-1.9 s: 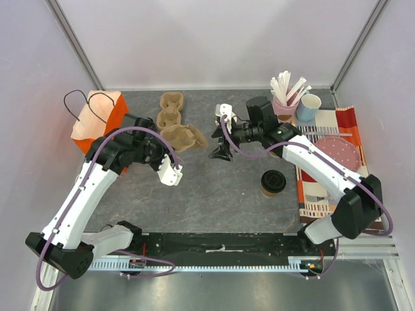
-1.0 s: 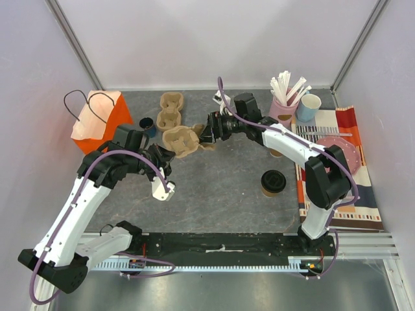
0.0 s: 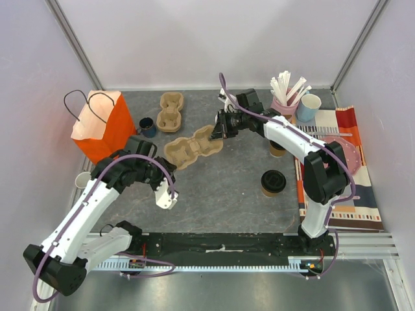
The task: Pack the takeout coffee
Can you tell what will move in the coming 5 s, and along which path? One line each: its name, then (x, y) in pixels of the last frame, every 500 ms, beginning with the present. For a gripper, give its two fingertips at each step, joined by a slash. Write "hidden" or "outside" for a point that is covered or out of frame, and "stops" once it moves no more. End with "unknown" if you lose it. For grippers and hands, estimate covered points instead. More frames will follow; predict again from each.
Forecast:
brown cardboard cup carrier: (194, 146) (202, 150) (209, 149) (211, 150) (213, 150) (213, 149) (211, 136) (255, 126) (271, 127) (270, 128) (267, 126)
orange paper bag: (103, 130) (103, 130) (103, 130) (103, 130) (103, 130) (104, 121) (106, 80) (174, 125) (199, 163) (207, 177) (208, 178)
robot's left gripper: (176, 168)/(175, 170) (181, 144)/(177, 163) (119, 98)/(137, 105) (90, 127)/(109, 129) (109, 132)/(110, 132) (104, 125)/(104, 125) (110, 98)/(110, 98) (169, 140)/(169, 140) (185, 170)/(185, 170) (187, 182)/(187, 182) (186, 181)/(186, 181)
robot's right gripper: (211, 139)/(211, 139) (216, 140)/(216, 140) (223, 137)/(223, 137) (225, 137)/(225, 137) (226, 137)/(226, 137) (227, 137)/(227, 137) (228, 124)/(228, 124) (277, 113)/(277, 113) (297, 121)/(297, 121) (295, 121)/(295, 121) (291, 118)/(291, 118)

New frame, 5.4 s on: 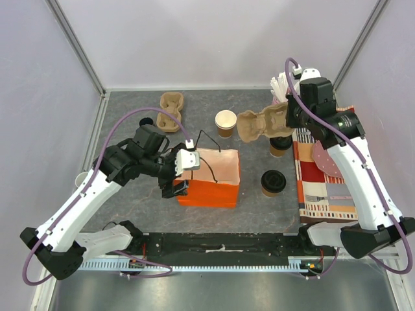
brown cardboard cup carrier: (265, 123) (266, 104) (272, 102) (270, 110) (256, 116) (252, 123) (249, 121) (242, 110) (243, 102) (224, 116) (208, 128)
robot's left gripper: (186, 170)/(187, 193) (167, 146)/(173, 175) (149, 145)/(164, 162) (162, 134)/(175, 147) (170, 144)/(176, 156) (172, 150)/(176, 169) (162, 128)/(171, 150) (144, 121)/(156, 143) (166, 144)/(170, 160) (168, 166)/(171, 190) (180, 178)/(179, 199)
robot's right gripper: (289, 116)/(289, 116) (292, 101)/(292, 101) (301, 104)/(301, 104) (294, 114)/(294, 114) (280, 119)/(280, 119) (273, 127)/(273, 127) (274, 125)/(274, 125) (266, 109)/(266, 109) (267, 112)/(267, 112) (254, 123)/(254, 123) (232, 130)/(232, 130)

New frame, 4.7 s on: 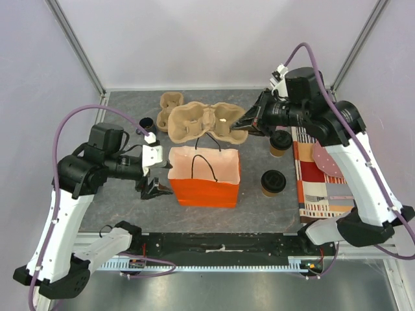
brown cardboard cup carrier: (208, 122) (208, 131) (205, 155) (208, 160) (210, 166) (200, 163) (197, 152) (210, 133) (217, 135) (219, 138) (219, 144)
robot's left gripper: (173, 168)/(174, 191) (182, 184)/(180, 196) (175, 196)/(175, 196) (177, 198)/(177, 198) (177, 196)/(177, 196) (173, 200)/(173, 200) (171, 179)/(172, 187) (164, 141)/(170, 147) (168, 147)/(172, 155) (173, 155)/(176, 161) (178, 165)/(178, 165)
robot's right gripper: (233, 127)/(233, 127) (232, 137)/(232, 137) (230, 159)/(230, 159) (237, 158)/(237, 158) (238, 164)/(238, 164) (227, 162)/(227, 162) (222, 150)/(222, 150) (235, 134)/(235, 134) (242, 138)/(242, 138) (244, 139)/(244, 139) (242, 143)/(242, 143)

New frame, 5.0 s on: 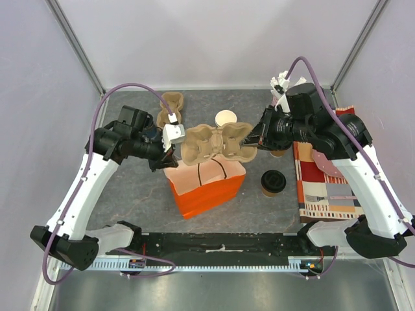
brown cardboard cup carrier: (219, 143) (218, 152) (229, 161) (235, 166) (236, 168) (231, 163) (215, 164) (213, 165) (208, 171) (207, 173) (209, 178)
orange paper bag: (206, 184) (198, 187) (201, 172) (202, 170) (203, 171) (205, 174) (203, 177) (203, 174) (206, 173) (206, 173) (210, 176)
robot's right gripper: (242, 143)/(242, 143) (244, 147)/(244, 147) (257, 155)/(257, 155) (260, 156)/(260, 156) (264, 161)/(264, 161) (253, 155)/(253, 155) (238, 157)/(238, 157) (231, 159)/(231, 159) (222, 163)/(222, 163) (228, 166)/(228, 166) (221, 169)/(221, 169)

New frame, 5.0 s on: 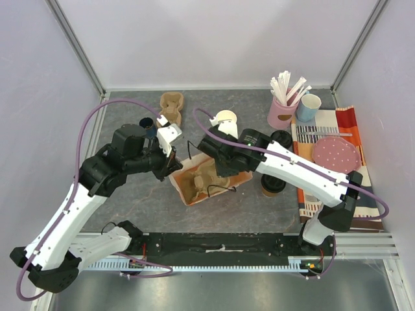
brown cardboard cup carrier: (209, 178) (209, 184) (208, 184) (207, 186) (208, 187) (209, 186) (211, 187) (210, 186) (210, 189) (199, 184) (188, 172)
orange paper bag: (210, 177) (205, 185) (202, 187) (202, 189) (204, 186) (205, 183) (208, 184) (203, 188) (199, 192) (196, 180) (191, 168)
robot's left gripper: (182, 165)/(182, 165) (181, 175)/(181, 175) (180, 176)/(180, 176) (179, 177)/(179, 177) (179, 176)/(179, 176) (181, 174)/(181, 174) (183, 175)/(183, 175) (181, 175)/(181, 175) (176, 173)/(176, 173) (171, 170)/(171, 170) (166, 159)/(166, 159)
robot's right gripper: (225, 171)/(225, 171) (227, 176)/(227, 176) (219, 175)/(222, 175) (206, 169)/(221, 165) (201, 168)/(221, 163) (239, 107)/(263, 118) (273, 128)/(291, 128) (277, 141)/(287, 135) (276, 139)/(286, 131) (260, 111)/(274, 106) (197, 152)/(200, 149)

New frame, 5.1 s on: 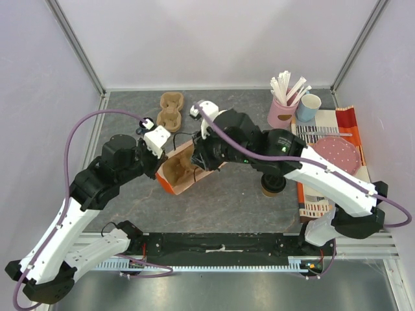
brown cardboard cup carrier: (186, 168) (188, 169) (193, 168) hidden (199, 185) (200, 186) (200, 187) (195, 185) (195, 186) (200, 187) hidden
orange paper bag: (190, 166) (190, 172) (192, 174) (195, 177) (199, 178) (201, 182) (199, 182) (194, 181) (194, 181) (198, 183) (195, 179)
robot's left gripper: (167, 157)/(167, 157) (170, 165)/(170, 165) (175, 173)/(175, 173) (175, 166)/(175, 166) (177, 170)/(177, 170) (177, 169)/(177, 169) (172, 168)/(172, 168) (172, 171)/(172, 171) stops
robot's right gripper: (192, 159)/(194, 156) (201, 181)/(202, 180) (190, 184)/(197, 179) (188, 170)/(199, 165) (191, 184)/(204, 176) (192, 193)/(205, 183) (198, 195)/(209, 187) (200, 196)/(211, 190) (202, 198)/(204, 196) (194, 205)/(196, 203) (190, 205)/(203, 194)

